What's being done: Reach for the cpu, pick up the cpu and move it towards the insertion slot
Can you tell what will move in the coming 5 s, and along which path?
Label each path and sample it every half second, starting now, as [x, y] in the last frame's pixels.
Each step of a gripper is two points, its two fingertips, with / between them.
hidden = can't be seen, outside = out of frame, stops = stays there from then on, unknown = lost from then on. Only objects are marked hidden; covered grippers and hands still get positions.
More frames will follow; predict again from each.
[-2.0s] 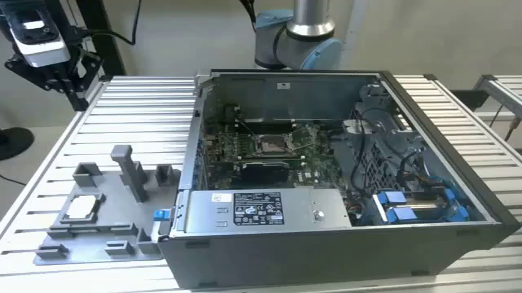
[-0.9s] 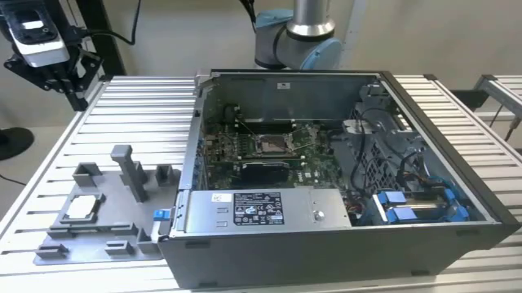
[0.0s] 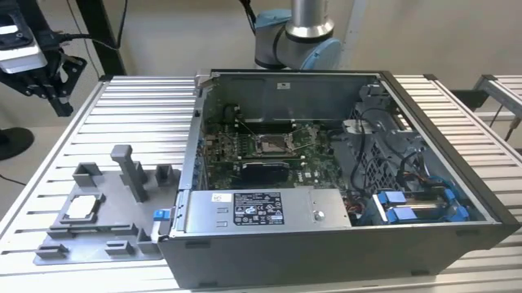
black two-finger gripper: [62, 115]/[69, 114] [56, 126]/[62, 124] [47, 133]/[54, 133] [47, 133]/[54, 133] [41, 133]/[59, 133] [34, 133]/[65, 132] [32, 132]/[67, 132] [32, 136]/[67, 136] [34, 139]/[69, 138] [36, 142]/[70, 141] [37, 146]/[73, 145]

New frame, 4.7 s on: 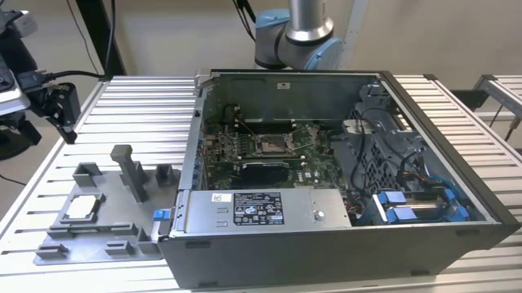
black two-finger gripper: [37, 143]/[71, 142] [38, 147]/[74, 146] [39, 151]/[77, 150] [41, 155]/[79, 154] [43, 161]/[81, 159] [43, 168]/[82, 166] [42, 177]/[82, 175] [45, 181]/[83, 179] [48, 185]/[85, 183] [50, 188]/[87, 187] [53, 192]/[88, 190]

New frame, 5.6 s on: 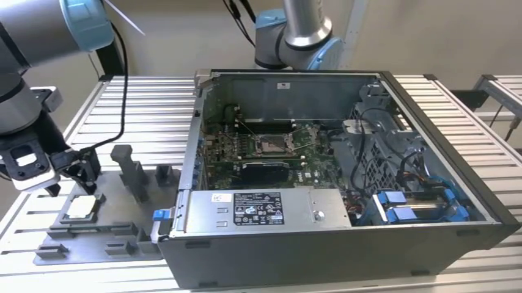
square silver CPU: [82, 207] [82, 207] [82, 207] [82, 207] [82, 207] [82, 207] [82, 207] [80, 206] [78, 203] [74, 199] [68, 193]
black two-finger gripper: [55, 195]/[91, 194] [57, 198]/[92, 197] [58, 201]/[93, 200] [60, 204]/[94, 202] [61, 206]/[95, 205] [62, 209]/[96, 207] [63, 210]/[97, 208] [65, 210]/[95, 208] [64, 208]/[92, 206] [61, 203]/[90, 202] [56, 197]/[85, 195]

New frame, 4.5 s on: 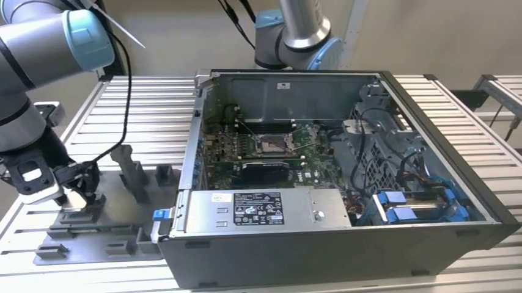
square silver CPU: [74, 199] [68, 193] [62, 186] [55, 177] [48, 169] [41, 160] [34, 151] [24, 141] [16, 131] [11, 122] [6, 113]
black two-finger gripper: [61, 203]/[90, 202] [56, 197]/[85, 195] [49, 189]/[80, 188] [42, 180]/[73, 179] [34, 172]/[67, 170] [27, 163]/[61, 162] [19, 153]/[54, 152] [10, 142]/[46, 142] [2, 131]/[39, 131] [0, 123]/[34, 123] [0, 115]/[29, 115]

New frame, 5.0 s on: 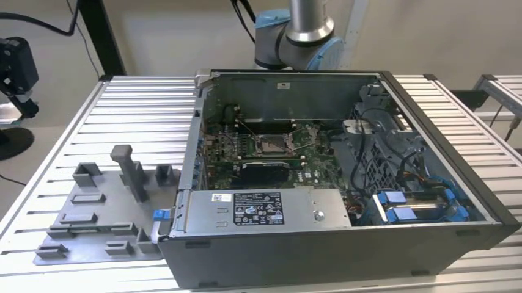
square silver CPU: [6, 113] [17, 113] [32, 113] [50, 113] [68, 112] [86, 112] [104, 112] [121, 112] [138, 112] [155, 111] [172, 111]
black two-finger gripper: [0, 115]/[29, 115] [6, 115]/[41, 115] [16, 115]/[55, 115] [34, 115]/[72, 115] [53, 115]/[89, 115] [71, 115]/[107, 114] [88, 115]/[124, 114] [105, 114]/[141, 114] [122, 114]/[157, 114] [138, 114]/[174, 114] [155, 114]/[191, 114]

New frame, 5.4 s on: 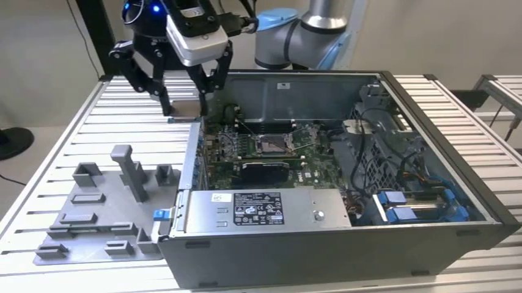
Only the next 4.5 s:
square silver CPU: [185, 111] [202, 111] [218, 111] [234, 111] [250, 111] [263, 112] [275, 113] [285, 113] stops
black two-finger gripper: [168, 114]/[204, 114] [184, 114]/[220, 114] [201, 114]/[236, 114] [217, 114]/[252, 114] [232, 114]/[267, 114] [247, 115]/[280, 115] [259, 116]/[292, 116] [268, 117]/[302, 116] stops

